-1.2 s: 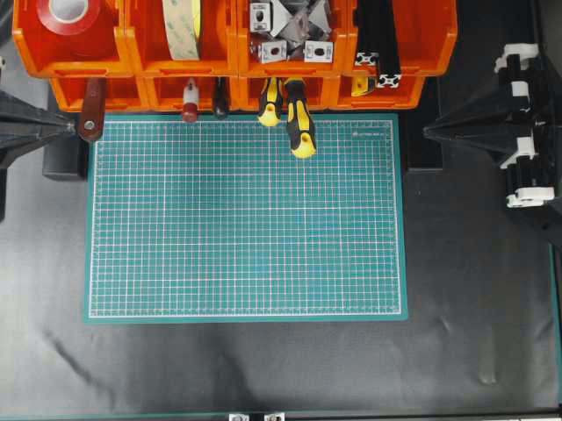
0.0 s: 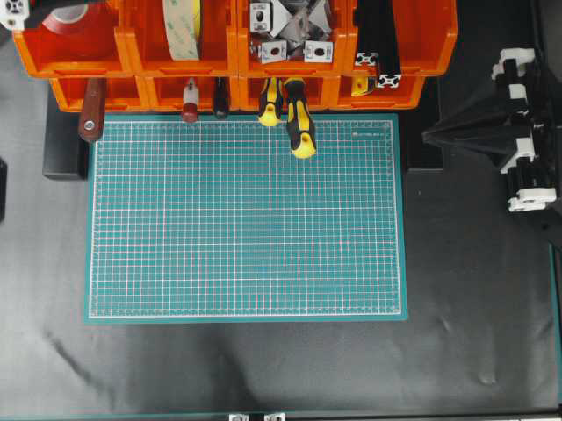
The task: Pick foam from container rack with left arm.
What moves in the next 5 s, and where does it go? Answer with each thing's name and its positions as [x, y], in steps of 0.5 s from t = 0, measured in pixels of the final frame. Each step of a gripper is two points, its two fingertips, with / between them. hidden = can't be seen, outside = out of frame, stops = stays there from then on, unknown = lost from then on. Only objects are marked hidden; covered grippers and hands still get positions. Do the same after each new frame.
roll of black foam tape: [182, 14] [182, 14] [182, 14] [182, 14] [183, 14] [201, 48] [219, 239] [206, 245] [220, 262] [234, 278] [246, 292]
robot's left gripper: outside outside [155, 4]/outside [191, 3]/outside outside [226, 34]/[229, 37] [225, 277]/[226, 300] [215, 281]/[217, 302] [217, 266]/[219, 311] [208, 240]/[212, 307] [186, 231]/[181, 305]
robot's right gripper: [426, 123]/[425, 112] [426, 125]/[425, 114] [430, 133]/[428, 122] [440, 134]/[438, 123] [441, 138]/[438, 127] [441, 140]/[439, 129] [446, 139]/[444, 127] [456, 134]/[453, 123] stops

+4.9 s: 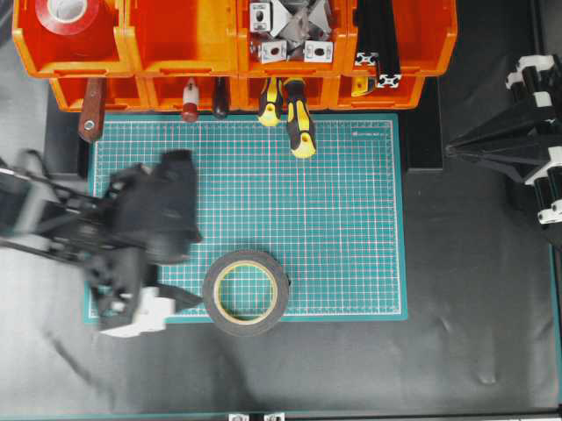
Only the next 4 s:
robot's left gripper: [200, 235]/[198, 308] [118, 203]/[89, 283] [36, 153]/[4, 230] [18, 138]/outside [24, 143]/outside [24, 145]/outside [18, 145]/outside [17, 139]/outside [19, 140]/outside
robot's right gripper: [456, 134]/[453, 123] [456, 134]/[454, 123] [463, 132]/[460, 121] [474, 128]/[471, 116] [470, 131]/[467, 120] [470, 133]/[467, 122] [470, 138]/[467, 126] [487, 135]/[485, 123] [486, 135]/[483, 124]

